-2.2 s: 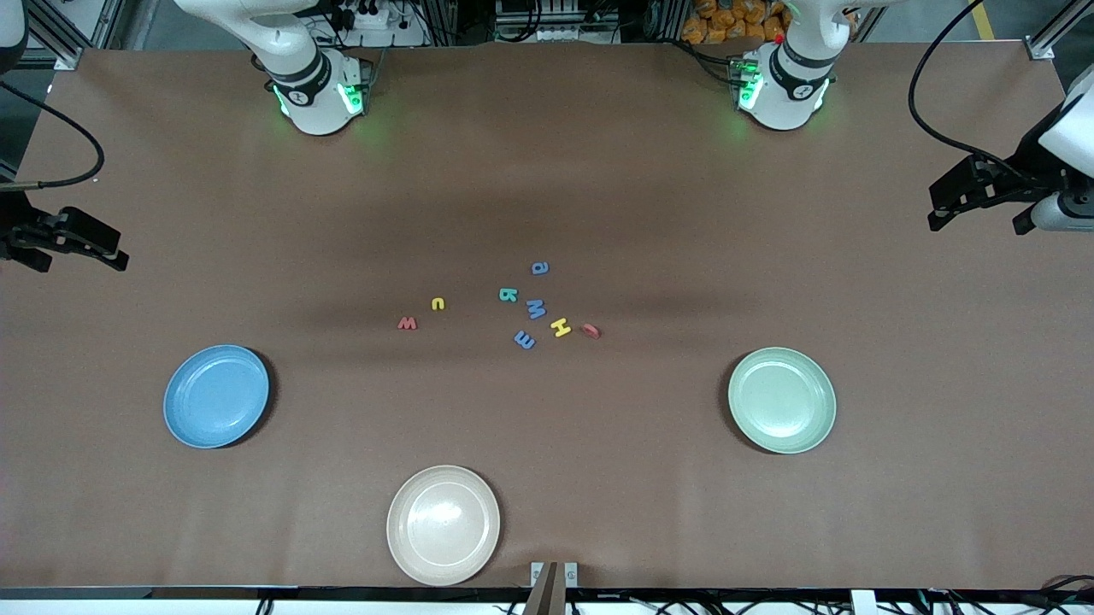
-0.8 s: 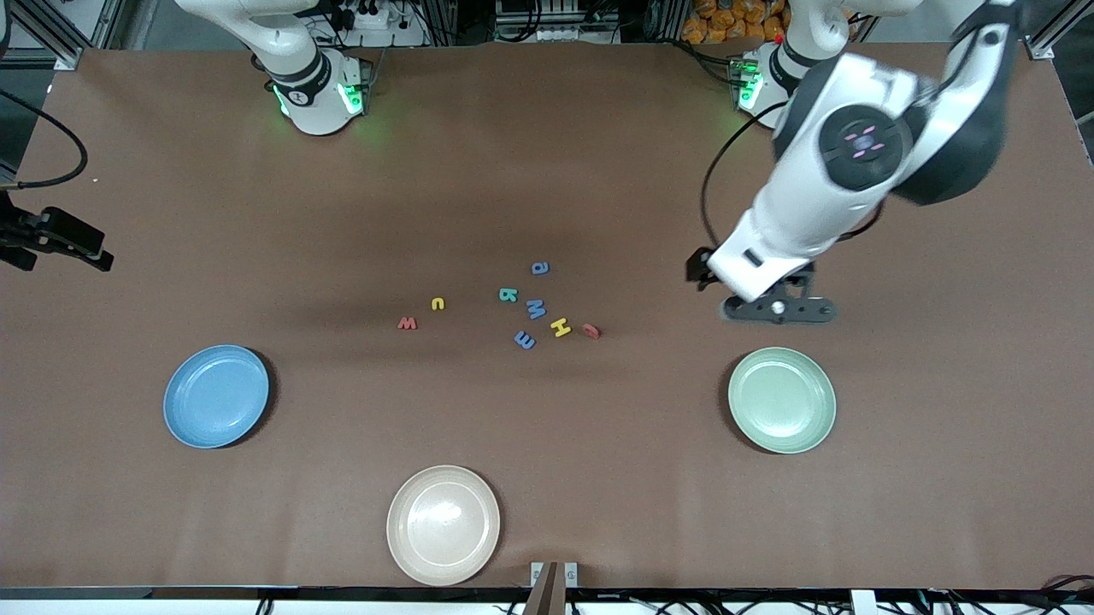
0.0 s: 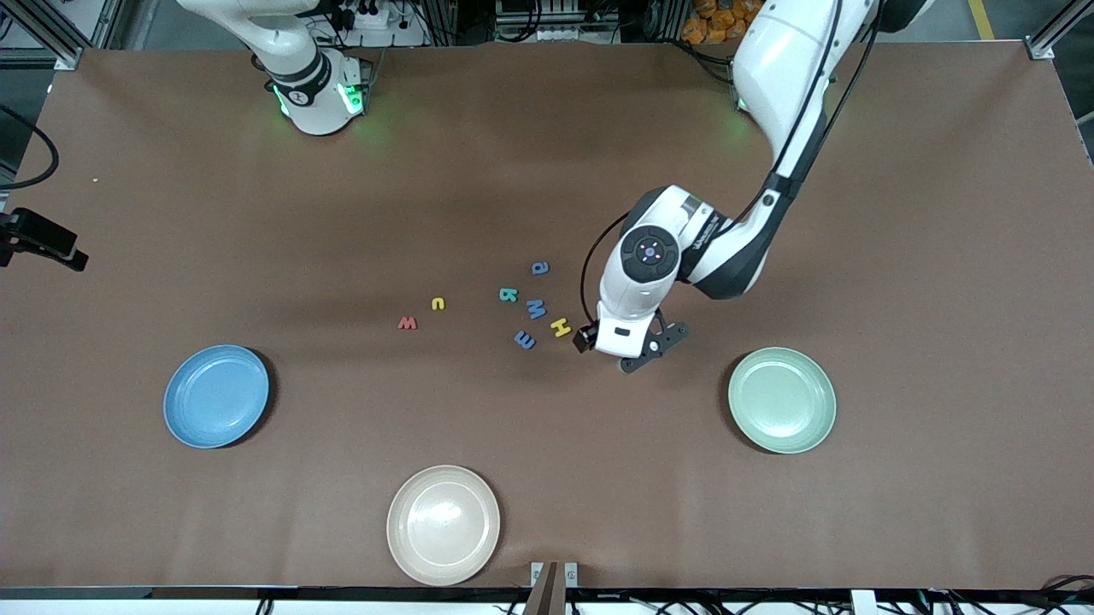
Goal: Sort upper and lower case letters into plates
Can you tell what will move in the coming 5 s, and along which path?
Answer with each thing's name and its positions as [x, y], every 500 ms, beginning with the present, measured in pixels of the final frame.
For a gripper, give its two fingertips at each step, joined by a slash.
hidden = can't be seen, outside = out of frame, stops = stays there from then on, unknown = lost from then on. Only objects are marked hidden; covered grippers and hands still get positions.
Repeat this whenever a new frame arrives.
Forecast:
robot's left gripper: [591, 345]/[630, 320] [576, 349]/[609, 321] [578, 347]/[602, 324] [589, 340]/[593, 337] [645, 362]/[649, 359] [775, 371]/[780, 369] [807, 378]/[812, 377] [792, 394]/[823, 387] [809, 401]/[861, 389] [834, 385]/[892, 375] [802, 356]/[863, 354]
robot's right gripper: [15, 261]/[85, 265] [13, 262]/[80, 268] [17, 268]/[83, 275] [28, 274]/[93, 280] [33, 276]/[97, 282] [47, 283]/[110, 288] [110, 319]/[172, 318] [248, 369]/[304, 359] [366, 348]/[417, 337] [382, 341]/[427, 335] [374, 316]/[417, 318]

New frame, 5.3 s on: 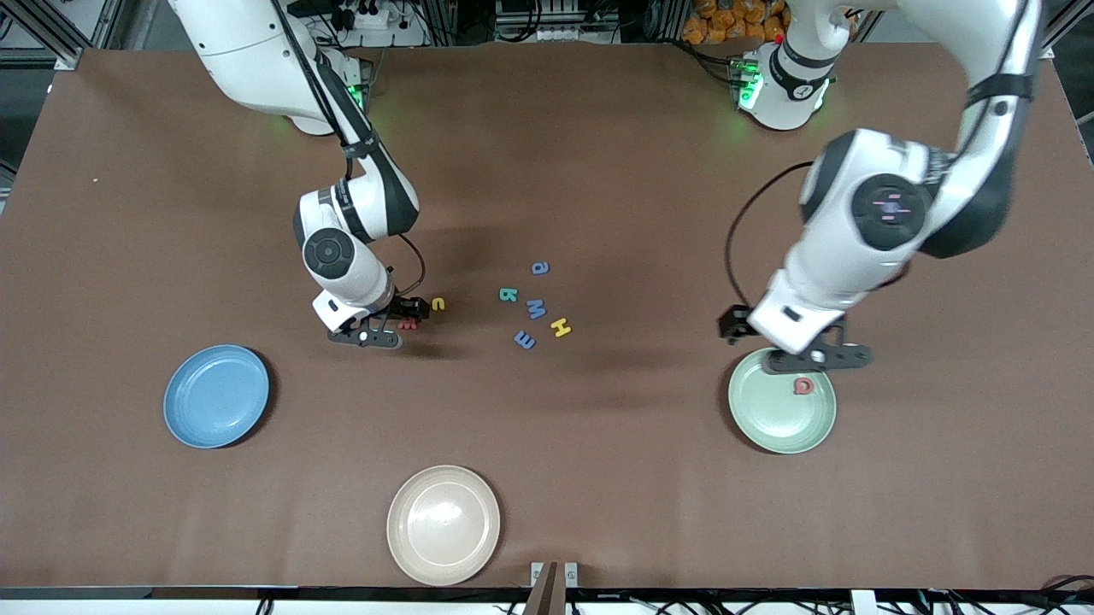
red letter w: [407, 323] [405, 325] [403, 326] [389, 332] [319, 353] [250, 375] [191, 393] hidden [191, 393] stops
robot's left gripper: [735, 341]/[793, 337] [625, 330]/[674, 319] [574, 332]/[618, 318] [554, 337]/[596, 322] [544, 341]/[584, 326] [540, 338]/[579, 323] [549, 336]/[566, 328] [589, 357]/[605, 349] [723, 371]/[741, 365] [767, 386]/[784, 381] [759, 395]/[801, 385]
robot's right gripper: [375, 313]/[417, 317] [382, 312]/[424, 317] [395, 319]/[416, 322] [390, 327]/[405, 330] [303, 365]/[319, 367] [179, 380]/[197, 383] [181, 381]/[225, 386] [266, 385]/[312, 383] [393, 349]/[437, 342] [426, 320]/[468, 310] [414, 312]/[456, 302]

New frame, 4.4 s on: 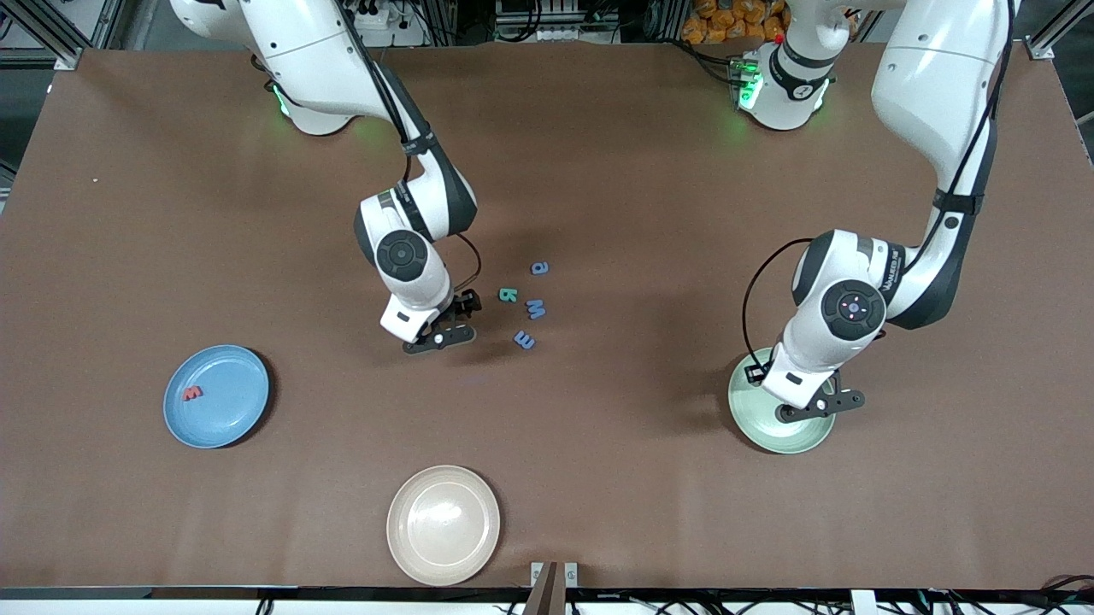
yellow letter u: hidden hidden [438, 302] hidden hidden hidden hidden [219, 391] hidden [219, 391] [219, 391]
robot's left gripper: [765, 384]/[783, 379] [762, 393]/[797, 385] [718, 389]/[766, 380] [613, 346]/[661, 338] [562, 315]/[605, 301] [531, 314]/[573, 303] [521, 308]/[562, 297] [524, 307]/[561, 297] [537, 315]/[552, 311] [597, 349]/[613, 342] [707, 369]/[724, 363]
robot's right gripper: [424, 323]/[466, 313] [417, 313]/[459, 304] [414, 306]/[456, 299] [422, 306]/[450, 302] [430, 308]/[442, 306] [367, 343]/[380, 342] [233, 373]/[246, 374] [183, 384]/[208, 387] [205, 387]/[253, 388] [316, 384]/[361, 377] [443, 349]/[487, 333]

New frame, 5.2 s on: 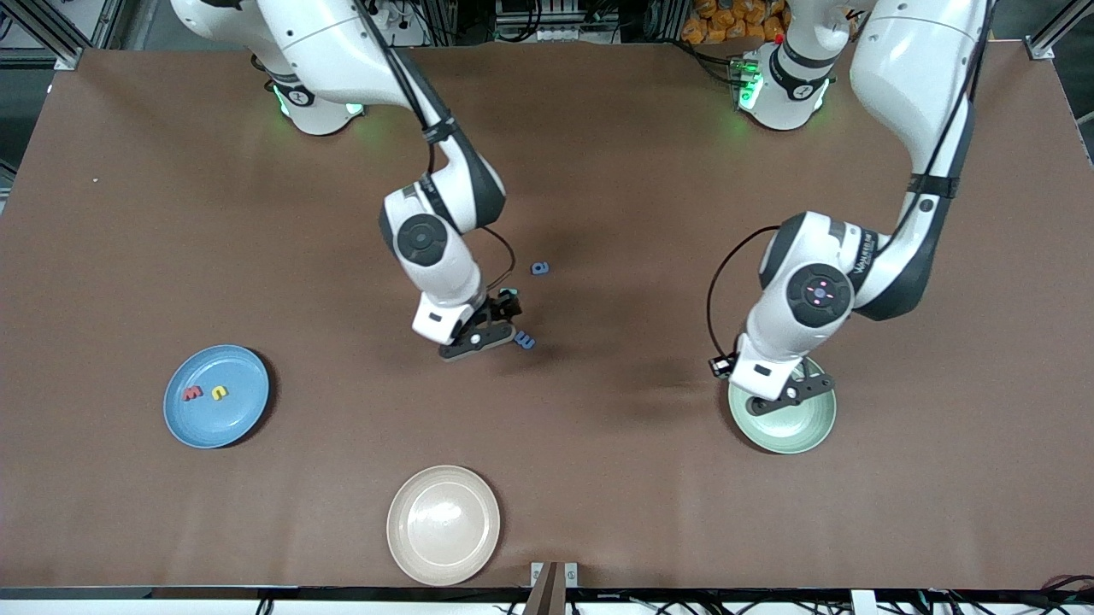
small round blue letter: [540, 266] hidden hidden hidden hidden hidden hidden hidden hidden hidden [231, 401]
robot's left gripper: [731, 373]/[748, 367] [784, 380]/[801, 375] [782, 388]/[824, 374] [775, 389]/[822, 375] [775, 389]/[822, 375] [774, 389]/[821, 375] [744, 384]/[790, 370] [673, 360]/[720, 350] [569, 320]/[616, 318] [501, 300]/[544, 300] [492, 289]/[534, 291]
robot's right gripper: [467, 336]/[510, 321] [511, 287]/[553, 277] [511, 278]/[552, 270] [516, 274]/[557, 265] [516, 275]/[557, 267] [532, 272]/[550, 268] [532, 273]/[548, 270] [458, 336]/[476, 335] [307, 390]/[326, 391] [201, 393]/[220, 395] [200, 397]/[247, 399]

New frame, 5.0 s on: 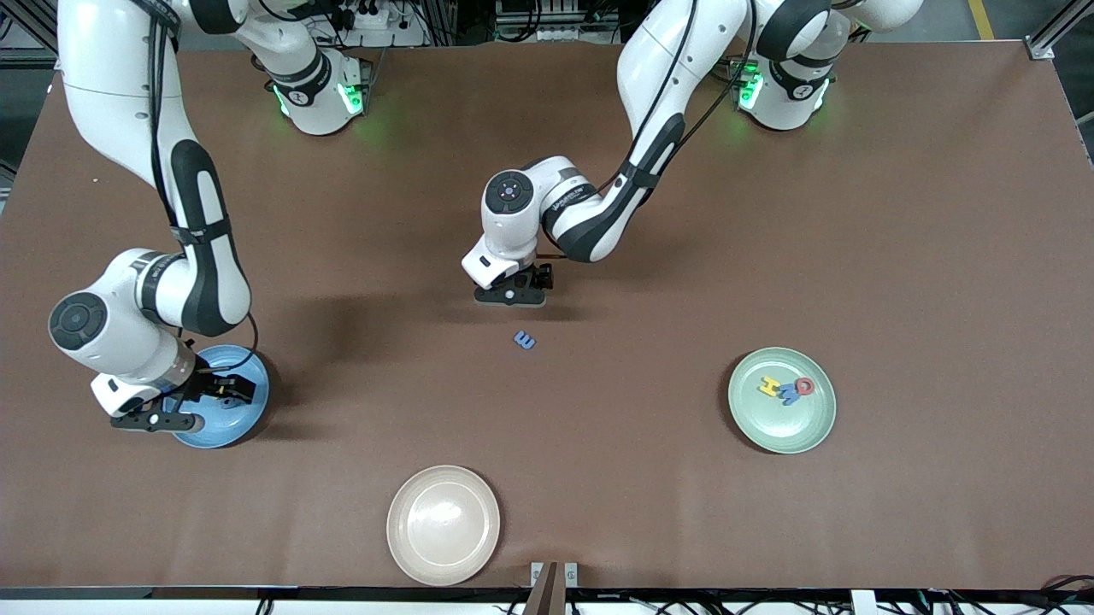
robot's left gripper: [492, 290]/[534, 291] [496, 290]/[530, 291] [498, 294]/[529, 295] [503, 296]/[520, 297] [528, 328]/[547, 326] [657, 389]/[677, 383] [773, 403]/[793, 397] [794, 412]/[841, 401] [848, 391]/[907, 376] [899, 342]/[965, 331] [905, 291]/[974, 281]
robot's right gripper: [200, 397]/[246, 399] [240, 405]/[286, 402] [282, 403]/[329, 396] [287, 403]/[334, 395] [324, 399]/[370, 388] [435, 368]/[475, 345] [481, 360]/[517, 332] [500, 350]/[534, 323] [508, 348]/[534, 329] [518, 349]/[529, 341] [405, 406]/[419, 401]

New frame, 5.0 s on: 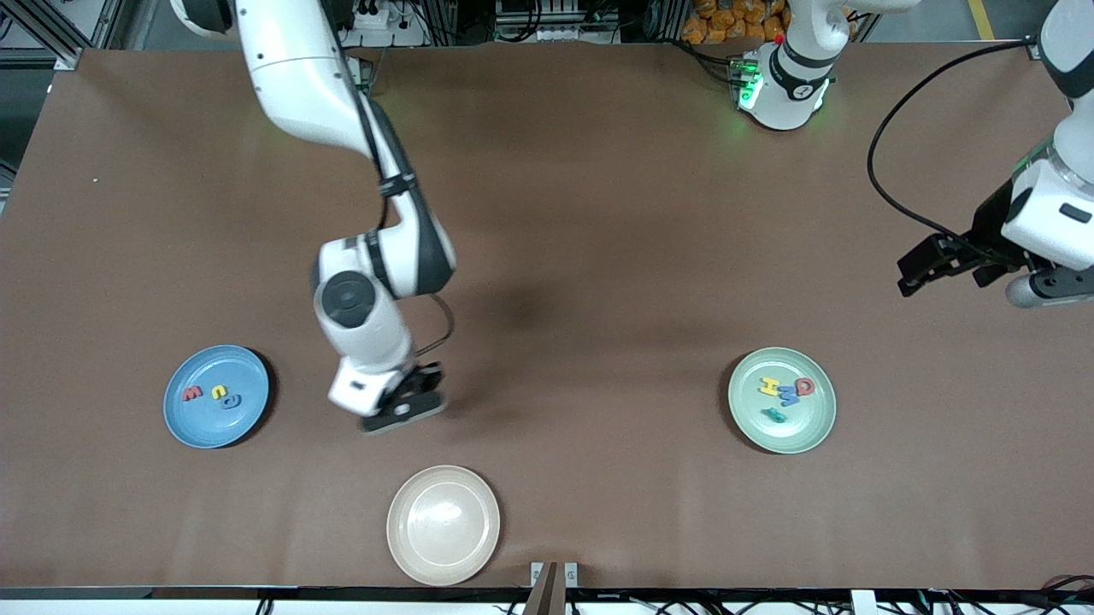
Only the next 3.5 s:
robot's left gripper: [906, 293]/[974, 283] [902, 262]/[973, 254] [906, 235]/[980, 232] [907, 216]/[982, 214] [906, 217]/[981, 214] [909, 217]/[983, 214] stops
robot's right gripper: [411, 404]/[424, 399] [257, 414]/[272, 415] [197, 403]/[220, 408] [189, 389]/[238, 399] [133, 356]/[186, 364] [92, 304]/[156, 304] [55, 238]/[126, 235] [53, 234]/[125, 231]

